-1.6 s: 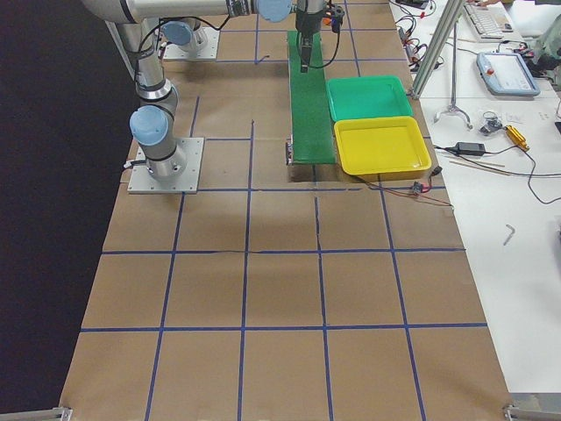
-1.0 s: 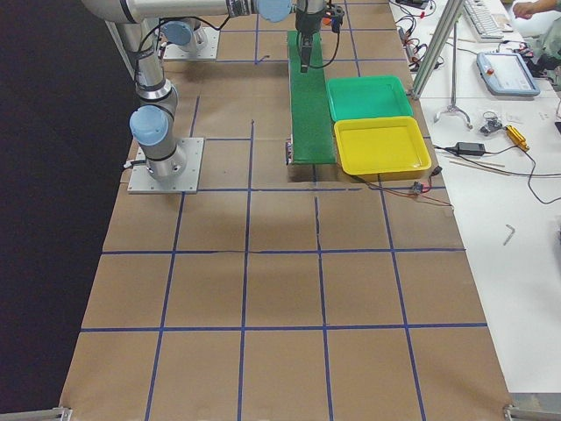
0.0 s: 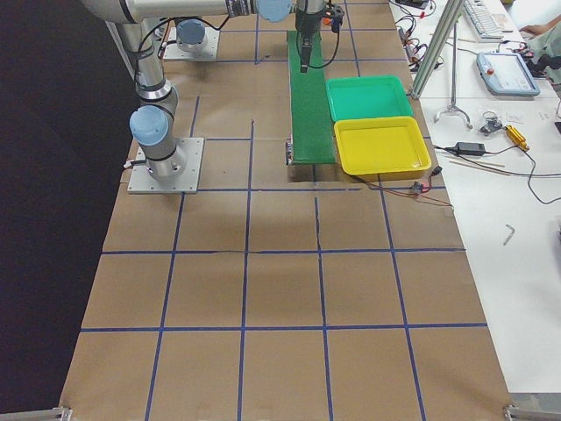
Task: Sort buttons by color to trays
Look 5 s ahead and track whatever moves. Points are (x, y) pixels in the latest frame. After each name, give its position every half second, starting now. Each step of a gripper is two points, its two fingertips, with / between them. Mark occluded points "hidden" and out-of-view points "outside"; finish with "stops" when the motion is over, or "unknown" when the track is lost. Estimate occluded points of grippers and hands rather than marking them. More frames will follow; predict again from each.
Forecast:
robot's left gripper: outside outside outside outside (287, 1)/(278, 7) (286, 7)/(278, 11) (287, 5)/(282, 8) outside/(290, 2) (305, 14)/(298, 15) (306, 31)/(298, 30) (309, 34)/(296, 33)

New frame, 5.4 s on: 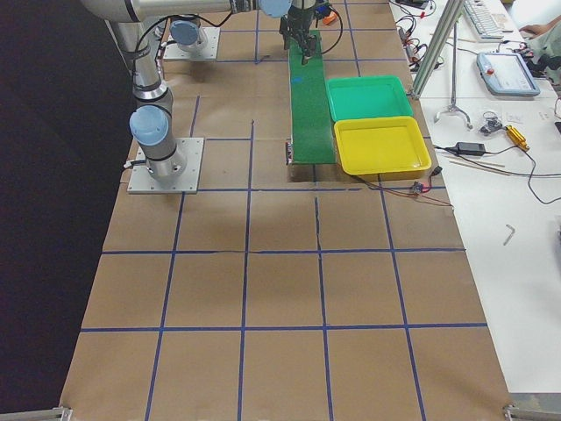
green push button: (303, 49) (303, 55) (304, 62) (304, 68) (305, 75) (306, 82) (308, 88) (311, 95) (314, 101) (325, 101) (339, 97)
robot's left gripper: (314, 28)/(297, 27) (318, 9)/(300, 9) outside outside outside outside/(306, 1) (322, 4)/(308, 5) (321, 3)/(313, 4) outside (319, 10)/(310, 10) (309, 31)/(300, 31)
robot's right gripper: (287, 51)/(303, 64) (280, 55)/(303, 63) (286, 65)/(310, 67) (292, 72)/(316, 70) (297, 72)/(319, 69) (295, 75)/(316, 74) (295, 86)/(314, 86) (302, 96)/(315, 96) (308, 102)/(318, 102) (319, 92)/(330, 91) (343, 86)/(354, 83)

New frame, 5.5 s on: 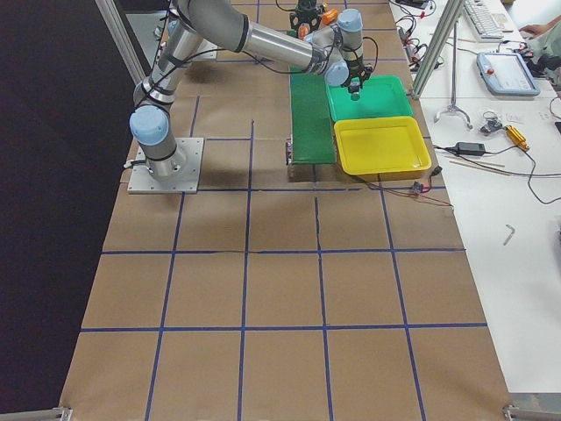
green push button: (355, 92) (348, 101) stops
orange cylinder: (303, 32) hidden hidden (303, 58) (304, 65) (304, 71) (305, 79) (306, 87) (307, 96) (307, 104) (308, 113)
robot's left gripper: (308, 39)/(297, 38) (320, 24)/(303, 24) (336, 15)/(320, 12) (341, 14)/(327, 10) (338, 16)/(324, 12) (335, 22)/(322, 17) (332, 20)/(324, 17) (327, 13)/(318, 11) (310, 22)/(301, 21) (306, 36)/(296, 36) (312, 36)/(296, 36)
robot's right gripper: (350, 91)/(360, 88) (345, 84)/(366, 78) (327, 73)/(349, 69) (305, 68)/(329, 65) (297, 61)/(321, 60) (296, 60)/(321, 59) (295, 62)/(319, 61) (293, 62)/(317, 62) stops

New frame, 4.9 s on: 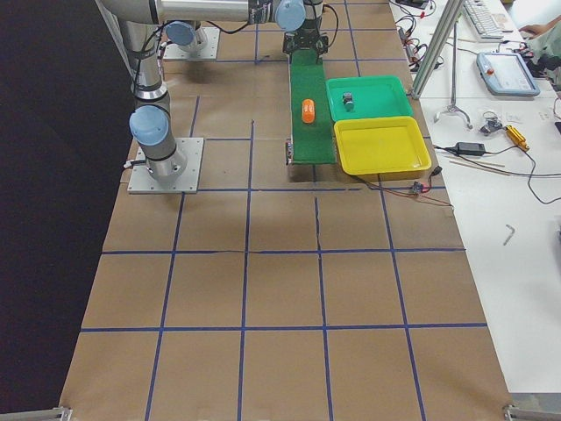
orange cylinder: (308, 111) (308, 120) (309, 130) (310, 139) (309, 158) (307, 178) (306, 196) stops
orange cylinder: hidden hidden hidden (304, 60) (305, 66) (305, 74) (306, 82) (306, 90) (307, 98) (308, 107) (308, 116)
robot's left gripper: (310, 38)/(296, 38) (315, 22)/(298, 24) (313, 11)/(296, 12) (313, 13)/(298, 9) (311, 17)/(298, 12) (311, 23)/(299, 18) (309, 21)/(304, 19) (311, 16)/(305, 15) (310, 22)/(303, 21) (307, 38)/(301, 38) (312, 32)/(298, 33)

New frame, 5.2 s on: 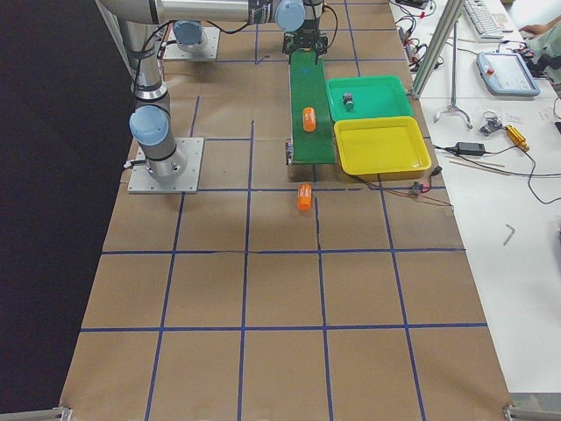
orange cylinder: (304, 196) (304, 196) (304, 196) (303, 198) (301, 199) (299, 200) (297, 200) stops
orange cylinder: (309, 119) (309, 129) (310, 138) (315, 156) (320, 174) (326, 190) (336, 189) (342, 189) stops
yellow push button: hidden hidden (308, 58) (308, 64) (309, 71) (310, 78) (310, 86) (319, 98) (340, 114) (361, 131) (367, 142)
robot's left gripper: (314, 23)/(296, 25) (308, 6)/(293, 10) (306, 4)/(296, 11) (307, 5)/(300, 14) (306, 8)/(299, 16) (305, 10)/(299, 17) (304, 10)/(300, 14) (304, 7)/(299, 11) (308, 26)/(300, 28) (308, 39)/(300, 39) (315, 31)/(298, 32)
robot's right gripper: (290, 63)/(314, 64) (290, 65)/(314, 66) (297, 66)/(320, 67) (298, 61)/(320, 61) (299, 64)/(319, 62) (299, 74)/(319, 72) (299, 89)/(319, 88) (311, 96)/(318, 95) (333, 108)/(341, 106) (362, 128)/(370, 126) (359, 140)/(378, 135)

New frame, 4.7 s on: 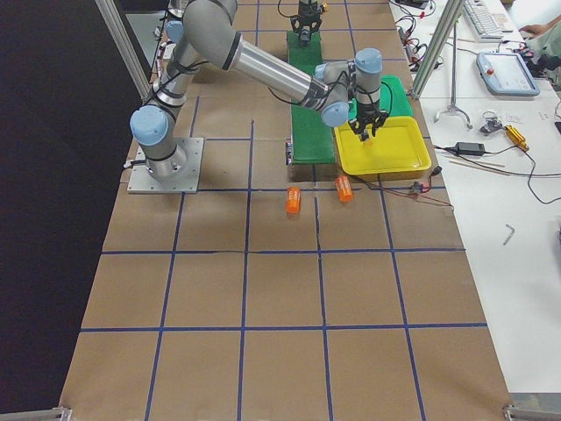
green push button: (304, 36) (305, 43) hidden (306, 58) (307, 65) (308, 71) (308, 78) (308, 86) (319, 88) (334, 88) (348, 88)
robot's left gripper: (308, 40)/(299, 40) (318, 25)/(299, 26) (325, 15)/(308, 12) (326, 11)/(312, 6) (323, 12)/(310, 7) (319, 15)/(311, 12) (319, 10)/(313, 8) (318, 11)/(310, 10) (311, 29)/(303, 28) (307, 39)/(298, 39) (312, 32)/(297, 33)
robot's right gripper: (363, 137)/(373, 134) (357, 134)/(380, 127) (337, 93)/(360, 90) (312, 69)/(335, 68) (302, 68)/(325, 68) (294, 67)/(316, 68) (292, 75)/(313, 75) (293, 85)/(314, 83) (298, 100)/(316, 99) (313, 104)/(323, 103) (344, 92)/(353, 89)

